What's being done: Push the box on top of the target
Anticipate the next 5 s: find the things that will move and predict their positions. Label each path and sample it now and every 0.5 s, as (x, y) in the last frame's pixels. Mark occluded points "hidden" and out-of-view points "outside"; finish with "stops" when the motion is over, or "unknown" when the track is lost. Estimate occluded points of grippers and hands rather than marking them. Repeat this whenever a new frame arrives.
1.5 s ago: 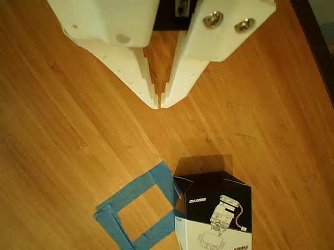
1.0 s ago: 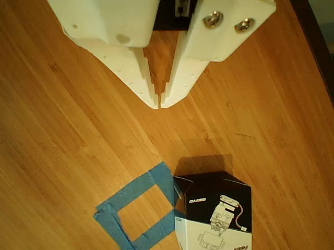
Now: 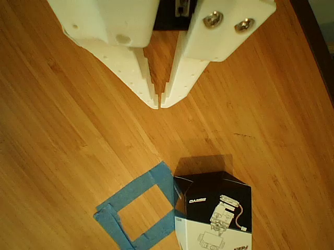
black and white servo box: (213, 217) (198, 216) (183, 215) (164, 190) (145, 164) (129, 134) (120, 95) (138, 68) (162, 59) (161, 57) (144, 61)

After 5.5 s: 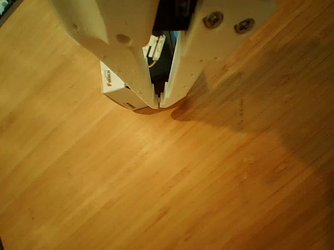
black and white servo box: (141, 66) (141, 66) (141, 67) (136, 70) (128, 77) (123, 82) (121, 83) (127, 74) (135, 68) (147, 66) (154, 67)

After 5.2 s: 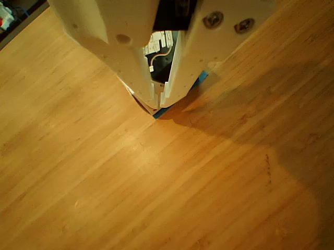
black and white servo box: (156, 67) (143, 66) (128, 73) (120, 81) (114, 78) (104, 80) (110, 110) (125, 140) (138, 155) (136, 155) (137, 169)

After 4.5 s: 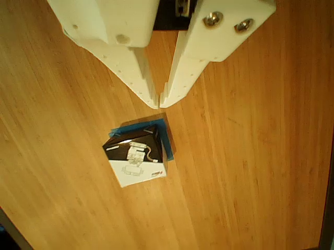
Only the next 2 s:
black and white servo box: (136, 155) (137, 169) (136, 187) (131, 214) (131, 219)

